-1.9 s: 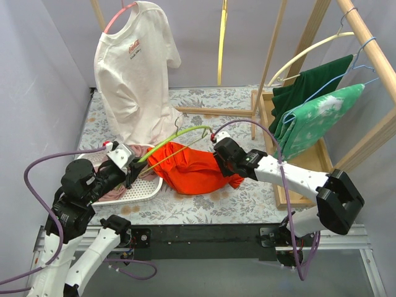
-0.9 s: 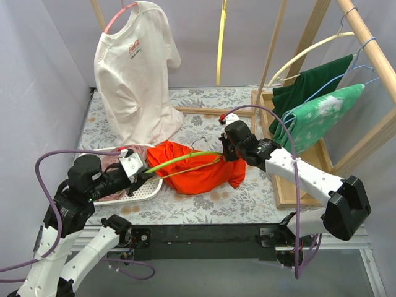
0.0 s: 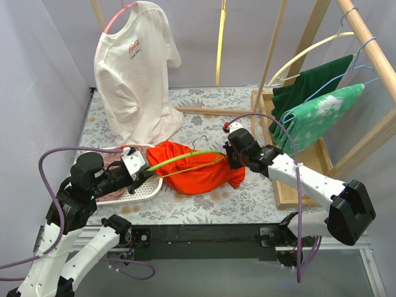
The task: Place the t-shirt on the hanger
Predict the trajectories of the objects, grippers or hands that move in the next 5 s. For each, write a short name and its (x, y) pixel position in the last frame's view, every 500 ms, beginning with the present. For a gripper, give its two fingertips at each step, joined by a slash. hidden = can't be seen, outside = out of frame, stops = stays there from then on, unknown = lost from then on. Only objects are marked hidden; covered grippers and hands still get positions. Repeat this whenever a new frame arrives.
orange t-shirt: (195, 168) (195, 168) (196, 167) (193, 162) (191, 158) (195, 154) (197, 154) (195, 161) (195, 163) stops
lime green hanger: (185, 161) (186, 160) (187, 160) (176, 150) (173, 144) (180, 145) (186, 147) (191, 151) (196, 155) (201, 163) (204, 170)
robot's left gripper: (155, 167)/(157, 171) (155, 167)/(157, 170) (160, 168)/(161, 172) (158, 158)/(161, 161) (152, 153)/(154, 156) (163, 158)/(166, 160) (167, 164)/(169, 166) (173, 164)/(175, 166) (177, 166)/(179, 167) (177, 153)/(185, 158) (175, 145)/(188, 147)
robot's right gripper: (229, 161)/(229, 161) (231, 162)/(231, 162) (226, 149)/(226, 149) (204, 136)/(204, 136) (206, 134)/(206, 134) (186, 142)/(186, 142) (213, 154)/(217, 151) (192, 143)/(204, 133) (191, 140)/(202, 134) (204, 144)/(204, 144) (207, 150)/(207, 150)

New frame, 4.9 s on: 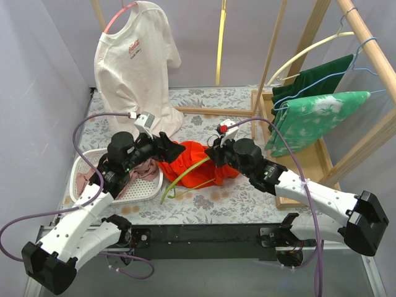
orange t-shirt: (197, 163) (197, 163) (197, 163) (198, 163) (199, 162) (199, 158) (199, 156) (200, 155) (201, 154) (203, 152) (202, 149)
lime green hanger: (204, 170) (204, 170) (204, 170) (204, 162) (204, 151) (209, 141) (212, 136) (215, 133) (216, 131) (217, 129) (214, 124)
robot's left gripper: (171, 142)/(185, 147) (181, 162)/(194, 163) (187, 169)/(201, 171) (187, 163)/(191, 163) (179, 157)/(181, 157) (163, 158)/(165, 158) (160, 156)/(162, 156) (161, 156)/(163, 157) (163, 155)/(165, 156) (164, 153)/(165, 153) (161, 150)/(163, 150)
robot's right gripper: (206, 149)/(206, 149) (207, 150)/(207, 150) (206, 150)/(206, 150) (206, 150)/(206, 150) (208, 134)/(208, 134) (208, 124)/(208, 124) (219, 118)/(219, 118) (222, 114)/(222, 114) (225, 112)/(225, 112) (225, 109)/(225, 109) (225, 107)/(225, 107)

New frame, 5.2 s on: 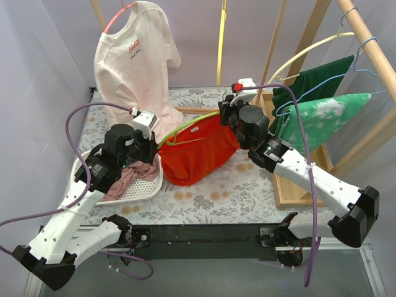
orange t-shirt: (202, 148) (202, 146) (202, 145) (203, 146) (199, 147) (197, 150) (197, 153) (199, 154) (197, 156) (185, 159) (177, 161)
lime green hanger: (212, 123) (213, 120) (213, 121) (212, 126) (209, 129) (208, 129) (207, 130) (208, 133) (206, 134) (192, 134) (182, 135)
robot's left gripper: (156, 146)/(158, 147) (154, 147)/(156, 147) (156, 140)/(157, 141) (179, 129)/(181, 130) (193, 112)/(197, 115) (168, 114)/(183, 127) (171, 137)/(181, 145) (179, 145)/(183, 148) (182, 148)/(184, 150) (168, 147)/(170, 149) (161, 151)/(164, 153)
robot's right gripper: (223, 100)/(223, 100) (221, 97)/(222, 97) (220, 97)/(220, 97) (215, 104)/(215, 104) (205, 105)/(205, 105) (206, 111)/(206, 111) (202, 112)/(202, 112) (202, 117)/(202, 117) (196, 118)/(198, 117) (191, 124)/(205, 114) (193, 131)/(193, 131)

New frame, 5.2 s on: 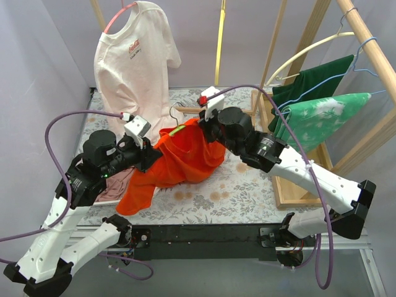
orange t-shirt: (176, 162) (171, 145) (162, 126) (169, 102) (171, 78) (169, 70) (171, 68) (173, 67) (175, 66) (174, 69) (173, 72)
lime green hanger: (180, 135) (166, 117) (151, 86) (163, 53) (162, 24) (160, 15) (162, 13) (164, 12) (166, 12) (167, 13) (169, 13)
robot's left gripper: (160, 150)/(163, 152) (147, 136)/(150, 138) (131, 108)/(135, 109) (154, 69)/(158, 71) (145, 41)/(149, 43) (148, 36)/(152, 37) (146, 32)/(150, 33) (153, 34)/(157, 35) (153, 33)/(157, 35) (147, 23)/(156, 26) (126, 20)/(157, 27)
robot's right gripper: (200, 121)/(200, 121) (199, 109)/(213, 101) (203, 133)/(219, 124) (204, 147)/(219, 138) (205, 147)/(219, 138) (204, 148)/(218, 139) (203, 149)/(217, 140) stops

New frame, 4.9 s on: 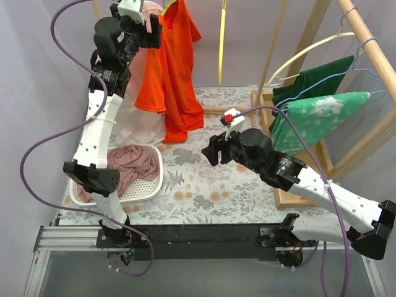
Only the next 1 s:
robot's left gripper: (137, 18)/(160, 24) (134, 54)/(160, 61) (181, 168)/(201, 174)
robot's right gripper: (202, 150)/(215, 141) (202, 149)/(221, 138) (214, 160)/(233, 153)

